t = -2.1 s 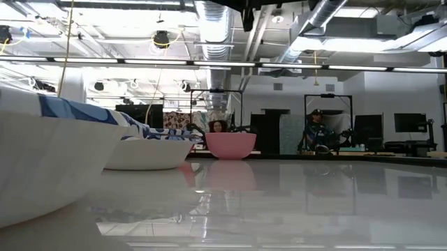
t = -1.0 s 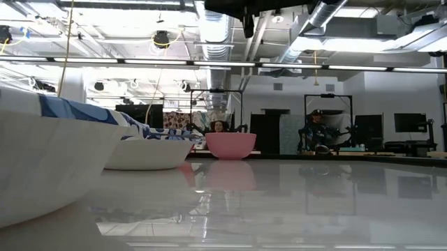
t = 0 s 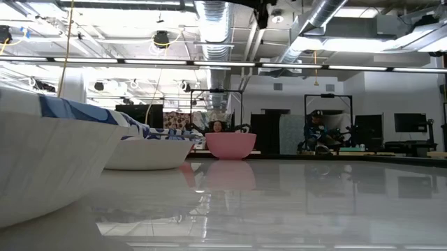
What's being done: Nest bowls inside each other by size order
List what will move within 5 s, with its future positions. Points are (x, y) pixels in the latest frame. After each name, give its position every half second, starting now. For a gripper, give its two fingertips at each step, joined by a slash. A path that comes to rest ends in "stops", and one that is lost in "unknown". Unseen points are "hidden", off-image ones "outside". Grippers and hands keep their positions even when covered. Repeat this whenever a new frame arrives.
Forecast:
robot's left gripper: outside (117, 25)/(117, 24) (104, 43)/(104, 39) (80, 72)/(79, 70) (67, 101)/(66, 99) (65, 108)/(63, 106) (75, 114)/(75, 113) (68, 134)/(67, 134) (73, 137)/(70, 136) (75, 133)/(76, 131) (76, 61)/(73, 54)
robot's right gripper: outside outside outside outside outside outside outside outside/(241, 1) outside/(241, 1) outside/(241, 1) (246, 8)/(246, 10)

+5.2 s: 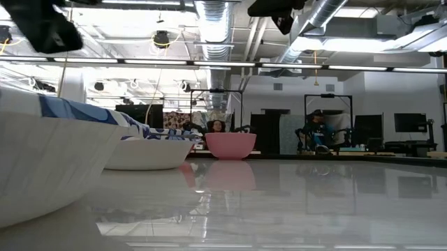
robot's left gripper: (36, 49)/(29, 40) outside (68, 30)/(49, 8) (80, 43)/(66, 34) (41, 78)/(18, 74) outside outside outside outside (30, 60)/(30, 60) (90, 17)/(90, 17)
robot's right gripper: (247, 10)/(247, 12) (247, 16)/(247, 18) (245, 12)/(245, 14) outside outside outside stops

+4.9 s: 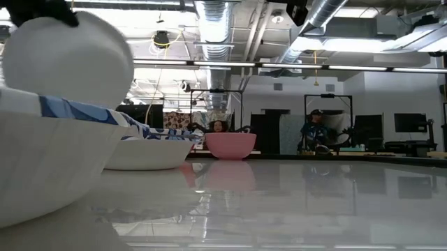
white paper bowl with blue patterned rim: (68, 67) (108, 41) (137, 24) (145, 38) (152, 44) (158, 53) (168, 61) (176, 59) (176, 56) stops
robot's left gripper: (81, 23)/(81, 23) outside outside (117, 28)/(117, 28) (122, 37)/(122, 37) (122, 42)/(122, 42) (127, 54)/(127, 54) (137, 45)/(137, 45) stops
robot's right gripper: outside outside (229, 6)/(229, 17) (225, 6)/(228, 30) (216, 25)/(221, 45) (203, 34)/(207, 54) (200, 39)/(205, 59) (205, 51)/(211, 70) (207, 53)/(213, 71) (205, 58)/(211, 74) (208, 66)/(208, 67)

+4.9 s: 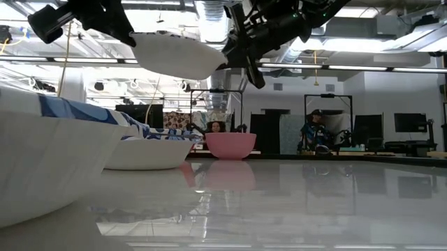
white paper bowl with blue patterned rim: (178, 55) (177, 54) (175, 53) (178, 59) (172, 57) (167, 54) (153, 62) (141, 88) (139, 100) (145, 112) (147, 119)
robot's left gripper: (138, 43)/(138, 44) (138, 41)/(133, 45) (147, 20)/(135, 30) outside/(137, 2) outside outside outside outside stops
robot's right gripper: (208, 66)/(208, 67) (208, 65)/(208, 66) (208, 66)/(208, 66) (210, 68)/(210, 69) (207, 66)/(207, 66) (202, 68)/(202, 68) (192, 70)/(192, 71) (189, 86)/(190, 86) (184, 102)/(185, 102) (189, 113)/(189, 114) (188, 112)/(188, 112)

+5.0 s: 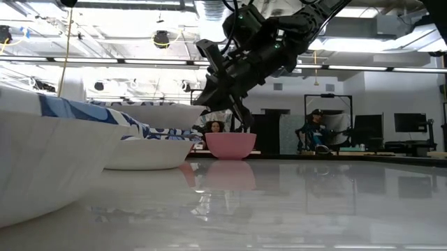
white paper bowl with blue patterned rim: (147, 119) (140, 124) (142, 128) (144, 135) (144, 140) (145, 138) (148, 130) (149, 127) (149, 126) (150, 125) (149, 130)
stack of blue patterned paper bowls: (142, 149) (142, 149) (142, 149) (142, 149) (143, 149) (144, 148) (147, 144) stops
robot's left gripper: outside outside outside outside outside outside outside (124, 24)/(125, 14) (120, 82)/(120, 79) (114, 92)/(114, 92) (106, 110)/(106, 110)
robot's right gripper: (188, 112)/(188, 112) (179, 117)/(180, 117) (183, 121)/(183, 121) (184, 127)/(184, 128) (180, 134)/(180, 135) (177, 130)/(181, 135) (174, 125)/(183, 138) (174, 125)/(183, 138) (175, 125)/(184, 138) (175, 125)/(184, 138) (173, 115)/(183, 126)

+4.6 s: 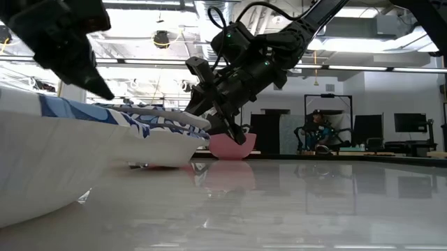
white paper bowl with blue patterned rim: (150, 125) (149, 131) (148, 137) (148, 139) stops
stack of blue patterned paper bowls: (150, 142) (149, 145) (148, 148) stops
robot's left gripper: (112, 98)/(112, 98) (106, 110)/(106, 110) (111, 104)/(111, 104) (131, 71)/(131, 71) (128, 89)/(128, 89) (123, 101)/(123, 101) (118, 113)/(118, 113) (109, 124)/(109, 124) (106, 128)/(106, 128) (120, 104)/(120, 104) (133, 38)/(133, 37)
robot's right gripper: (174, 125)/(183, 138) (175, 114)/(184, 125) (174, 103)/(183, 111) (166, 77)/(168, 81) (177, 99)/(177, 99) (185, 124)/(185, 124) (185, 131)/(185, 131) (184, 130)/(184, 130) (176, 117)/(177, 117) (189, 66)/(189, 67) (240, 37)/(240, 44)

